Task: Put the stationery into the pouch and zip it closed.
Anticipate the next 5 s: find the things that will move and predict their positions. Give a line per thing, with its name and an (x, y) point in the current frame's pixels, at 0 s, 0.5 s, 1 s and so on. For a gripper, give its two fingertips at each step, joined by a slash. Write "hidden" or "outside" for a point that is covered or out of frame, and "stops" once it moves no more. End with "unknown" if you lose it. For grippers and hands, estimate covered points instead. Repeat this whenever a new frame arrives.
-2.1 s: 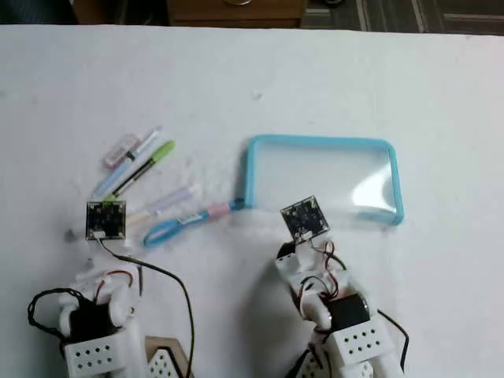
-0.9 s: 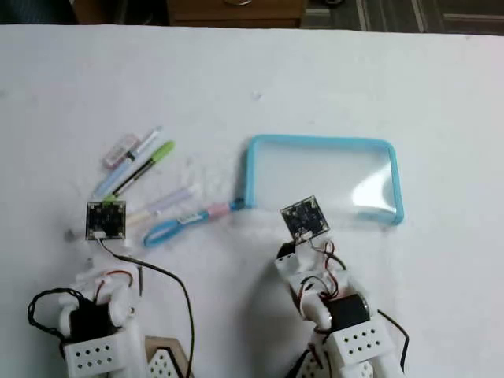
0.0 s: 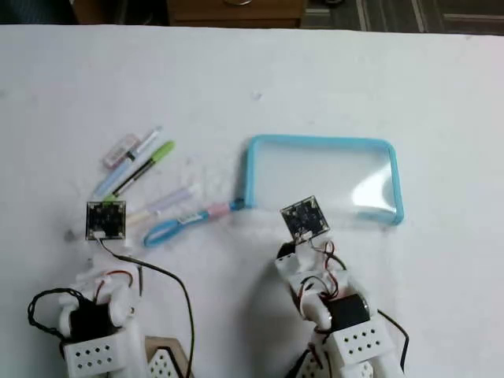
left gripper: (106, 263)/(113, 263) (105, 263)/(113, 263) (104, 263)/(112, 263) (103, 263)/(111, 264) (103, 263)/(111, 264) (103, 263)/(111, 264) (82, 260)/(101, 254) (56, 255)/(88, 242) (44, 256)/(81, 241) (44, 256)/(81, 241) (40, 252)/(77, 237)
right gripper: (291, 255)/(298, 252) (291, 255)/(298, 252) (290, 255)/(297, 252) (289, 255)/(296, 252) (289, 255)/(296, 252) (289, 255)/(296, 252) (267, 255)/(278, 247) (240, 256)/(255, 241) (184, 240)/(205, 214) (156, 236)/(169, 219) (147, 190)/(153, 179)

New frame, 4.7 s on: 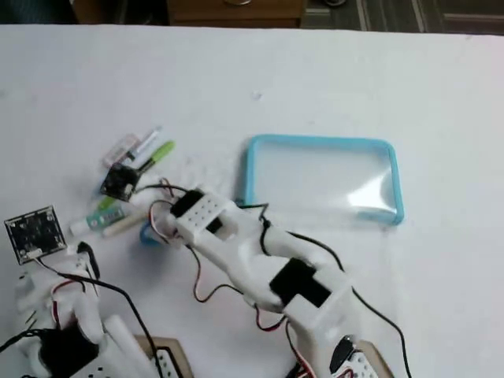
clear pouch with blue zipper: (320, 182) (306, 188) (293, 195) (270, 198) (233, 198) (196, 197) (183, 198) (179, 199) (180, 204) (198, 224) (192, 233)
left gripper: (44, 256)/(81, 241) (37, 250)/(74, 235) (30, 244)/(67, 228) (28, 235)/(68, 220) (35, 221)/(81, 209) (43, 207)/(95, 198) (81, 202)/(137, 201) (75, 162)/(133, 154) (49, 119)/(108, 99) (28, 133)/(81, 104) (7, 174)/(29, 144)
right gripper: (152, 235)/(159, 224) (143, 159)/(148, 148) (134, 83)/(137, 72) (133, 32)/(136, 23) (143, 18)/(148, 12) (154, 4)/(161, 2) (155, 0)/(162, 0) (148, 8)/(155, 3) (147, 22)/(154, 11) (127, 77)/(131, 64) (79, 72)/(82, 58)

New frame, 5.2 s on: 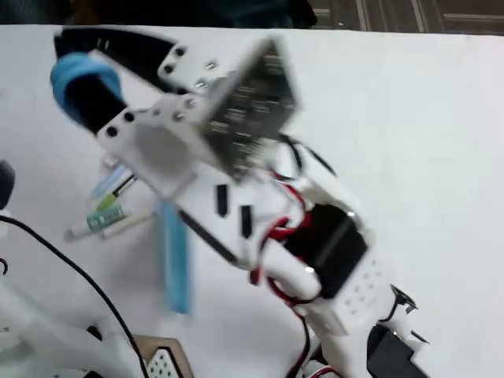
clear pouch with blue zipper: (180, 232) (183, 240) (191, 246) (199, 251) (200, 244) (167, 243) (184, 244) (187, 244) (187, 249) (185, 255) (185, 265)
left gripper: (0, 189)/(5, 161) (0, 193)/(10, 166) (13, 205)/(26, 183) (26, 218)/(42, 200) (38, 215)/(55, 199) (52, 180)/(78, 161) (83, 176)/(109, 144) (143, 150)/(169, 118) (157, 162)/(182, 136) (158, 171)/(177, 149) (146, 185)/(160, 168)
right gripper: (57, 46)/(61, 32) (113, 21)/(122, 8) (147, 21)/(155, 8) (180, 20)/(188, 7) (137, 106)/(145, 94) (138, 156)/(143, 145) (165, 163)/(171, 152) (165, 165)/(172, 154) (165, 165)/(172, 155) (172, 159)/(178, 149) (196, 137)/(202, 128)

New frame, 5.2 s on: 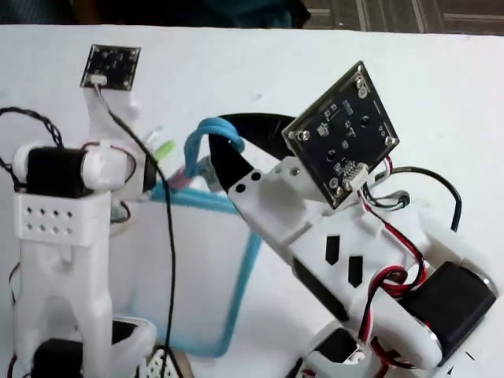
clear pouch with blue zipper: (186, 269) (230, 301) (216, 279) (265, 186) (286, 184) (303, 171) (300, 194) (279, 200) (258, 217) (301, 173) (277, 191)
left gripper: (140, 192)/(153, 178) (154, 207)/(173, 193) (124, 196)/(142, 179) (124, 196)/(142, 179) (124, 196)/(142, 179) (124, 196)/(142, 179) (135, 195)/(153, 176) (178, 191)/(199, 166) (184, 188)/(204, 163) (161, 178)/(180, 150) (158, 187)/(179, 161)
right gripper: (209, 125)/(215, 117) (210, 126)/(217, 116) (255, 17)/(265, 6) (189, 29)/(198, 21) (205, 36)/(215, 32) (226, 15)/(237, 14) (228, 72)/(238, 66) (250, 64)/(261, 54) (261, 60)/(272, 51) (285, 9)/(298, 2) (257, 43)/(270, 33)

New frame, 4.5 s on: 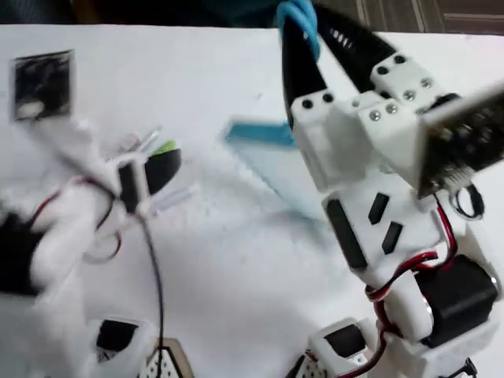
clear pouch with blue zipper: (301, 173) (277, 191) (254, 209) (228, 231) (199, 259) (189, 248) (192, 207) (211, 158) (244, 165) (236, 171) (186, 186)
left gripper: (161, 178)/(180, 150) (158, 187)/(179, 161) (156, 197)/(177, 171) (155, 204)/(176, 180) (136, 202)/(166, 179) (40, 197)/(104, 171) (6, 252)/(68, 213) (4, 251)/(68, 213) (19, 237)/(86, 208) (40, 205)/(106, 185) (35, 181)/(91, 155)
right gripper: (285, 9)/(298, 2) (257, 43)/(270, 33) (229, 76)/(243, 65) (192, 103)/(205, 90) (134, 108)/(145, 95) (139, 102)/(151, 91) (173, 39)/(187, 31) (218, 0)/(230, 0) (248, 0)/(258, 0) (239, 15)/(248, 12) (199, 54)/(208, 46)

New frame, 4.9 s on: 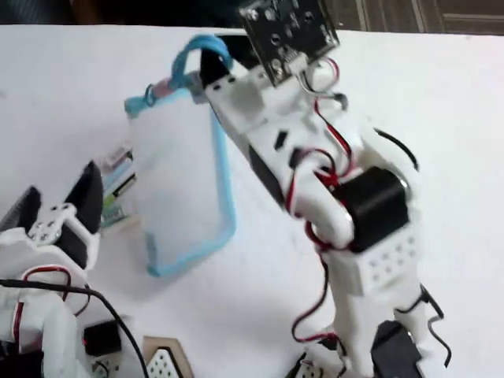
clear pouch with blue zipper: (180, 178) (210, 217) (241, 256) (224, 255) (209, 242) (214, 241) (215, 244) (212, 241) (211, 236) (204, 236) (200, 236)
left gripper: (34, 186)/(93, 161) (38, 164)/(84, 131) (42, 141)/(75, 101) (55, 153)/(78, 114) (119, 176)/(137, 148) (187, 183)/(200, 166) (209, 176)/(219, 169) (202, 167)/(207, 161) (199, 160)/(204, 154) stops
right gripper: (202, 45)/(211, 37) (187, 88)/(196, 80) (172, 131)/(180, 124) (164, 95)/(173, 89) (202, 67)/(211, 62) (246, 87)/(255, 83) (272, 117)/(290, 113) (318, 146)/(366, 137) (258, 202)/(293, 173) (220, 228)/(243, 199) (197, 243)/(213, 214)

